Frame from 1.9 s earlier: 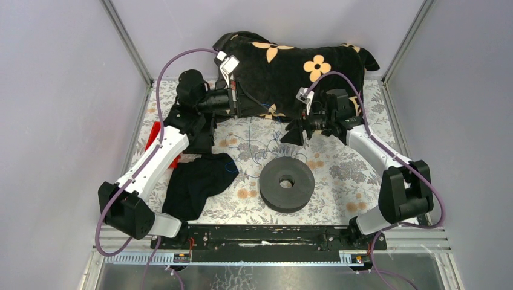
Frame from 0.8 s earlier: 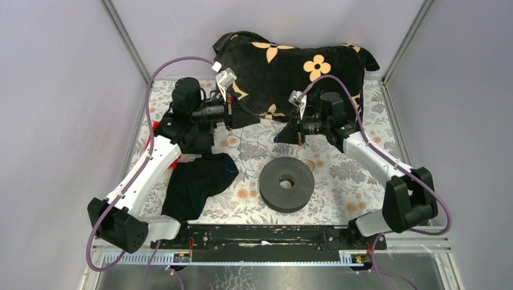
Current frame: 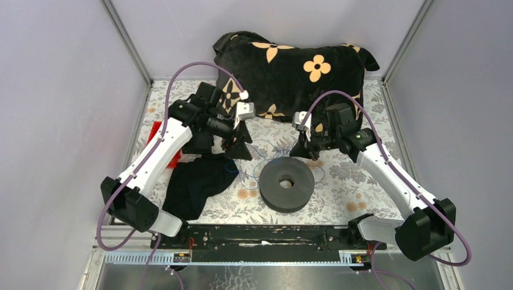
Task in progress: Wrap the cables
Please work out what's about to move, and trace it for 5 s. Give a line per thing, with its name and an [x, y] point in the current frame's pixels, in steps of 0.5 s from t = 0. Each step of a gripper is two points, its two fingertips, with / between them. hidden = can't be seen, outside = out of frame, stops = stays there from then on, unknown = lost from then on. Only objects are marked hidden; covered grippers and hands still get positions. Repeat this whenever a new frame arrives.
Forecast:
thin blue cable: [266, 160] [271, 164] [271, 168] [272, 168] [273, 167] [273, 169] [275, 171] [277, 172] [279, 173] stops
robot's left gripper: [253, 143]/[253, 158] [271, 148]/[270, 163] [286, 157]/[286, 157] [284, 161]/[284, 161] [284, 163]/[284, 163] [283, 163]/[283, 163] [283, 164]/[283, 164] [282, 162]/[282, 162] [282, 162]/[282, 162] [284, 160]/[284, 163] [288, 166]/[288, 166]
robot's right gripper: [290, 154]/[290, 154] [287, 156]/[287, 156] [283, 158]/[283, 158] [285, 162]/[285, 158] [288, 163]/[288, 158] [286, 165]/[286, 161] [284, 165]/[285, 159] [282, 164]/[283, 162] [283, 162]/[283, 162] [287, 168]/[287, 168] [286, 171]/[286, 171]

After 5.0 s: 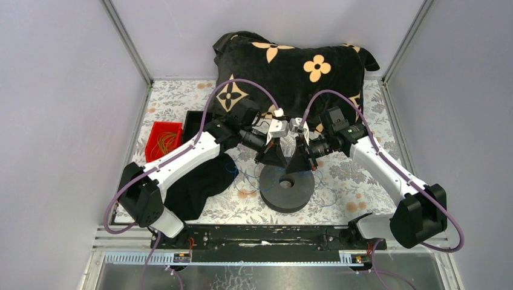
robot's right gripper: [286, 171]/[286, 171] [285, 171]/[285, 171] [285, 171]/[285, 171] [286, 167]/[286, 167] [291, 164]/[291, 164] [291, 166]/[291, 166] [288, 171]/[288, 171] [288, 171]/[288, 169] [291, 162]/[291, 158] [288, 165]/[288, 163] [287, 169]/[287, 167]

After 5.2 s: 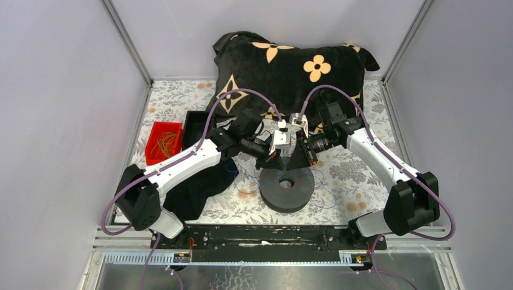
thin blue cable: [283, 175] [283, 174] [283, 173] [283, 174] [277, 171] [272, 168] stops

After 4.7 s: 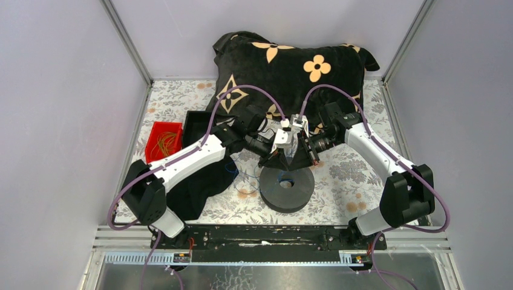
robot's left gripper: [289, 169]/[289, 169] [289, 167]/[289, 167] [288, 164]/[288, 164] [287, 162]/[287, 162] [286, 161]/[286, 161] [282, 158]/[282, 158] [278, 154]/[278, 154] [276, 154]/[276, 154] [275, 155]/[275, 155] [275, 155]/[275, 155] [274, 148]/[275, 158]
robot's right gripper: [289, 169]/[289, 169] [289, 166]/[289, 166] [289, 162]/[289, 162] [290, 160]/[290, 160] [294, 156]/[294, 156] [301, 151]/[301, 151] [306, 148]/[306, 148] [311, 146]/[311, 146] [317, 144]/[317, 144] [317, 142]/[317, 142] [316, 137]/[316, 137]

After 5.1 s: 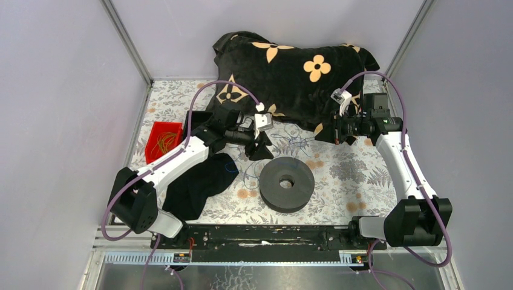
thin blue cable: [271, 156] [274, 155] [276, 155] [277, 155] [278, 152] [273, 162] [277, 164] [268, 157] [268, 155] [265, 143] [272, 135]
robot's left gripper: [274, 146]/[275, 157] [274, 140]/[279, 153] [284, 143]/[290, 153] [289, 148]/[290, 150] [289, 160]/[289, 160] [285, 167]/[285, 167] [288, 162]/[288, 162] [289, 145]/[289, 145] [290, 144]/[290, 144] [277, 132]/[277, 132] [261, 125]/[261, 125]
robot's right gripper: [316, 137]/[316, 137] [314, 139]/[314, 139] [314, 136]/[314, 136] [313, 135]/[313, 135] [321, 119]/[321, 119] [319, 123]/[321, 122] [315, 133]/[321, 129] [299, 152]/[302, 148] [287, 143]/[289, 138] [302, 133]/[302, 133] [331, 128]/[331, 128]

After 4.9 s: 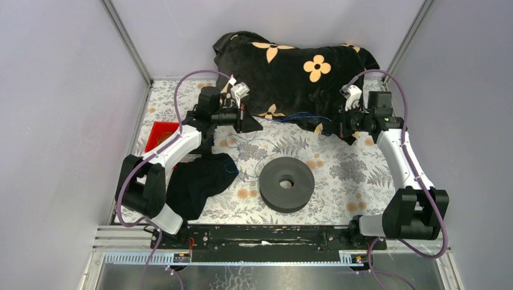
thin blue cable: [270, 135] [276, 134] [279, 133] [281, 132] [282, 129] [301, 121] [304, 128] [307, 131] [303, 133] [290, 135] [282, 141]
robot's left gripper: [263, 126]/[263, 126] [254, 124]/[254, 124] [248, 125]/[248, 125] [248, 123]/[248, 123] [247, 114]/[247, 114] [288, 110]/[288, 110] [299, 95]/[307, 109] [326, 100]/[329, 110] [320, 107]/[320, 107] [306, 110]/[306, 110] [302, 115]/[302, 115]
robot's right gripper: [327, 129]/[327, 129] [343, 129]/[343, 129] [366, 118]/[366, 118] [376, 111]/[376, 111] [376, 104]/[376, 104] [396, 71]/[396, 71] [390, 68]/[390, 68] [341, 93]/[341, 93] [343, 97]/[343, 97] [343, 111]/[351, 108] [331, 125]/[339, 120]

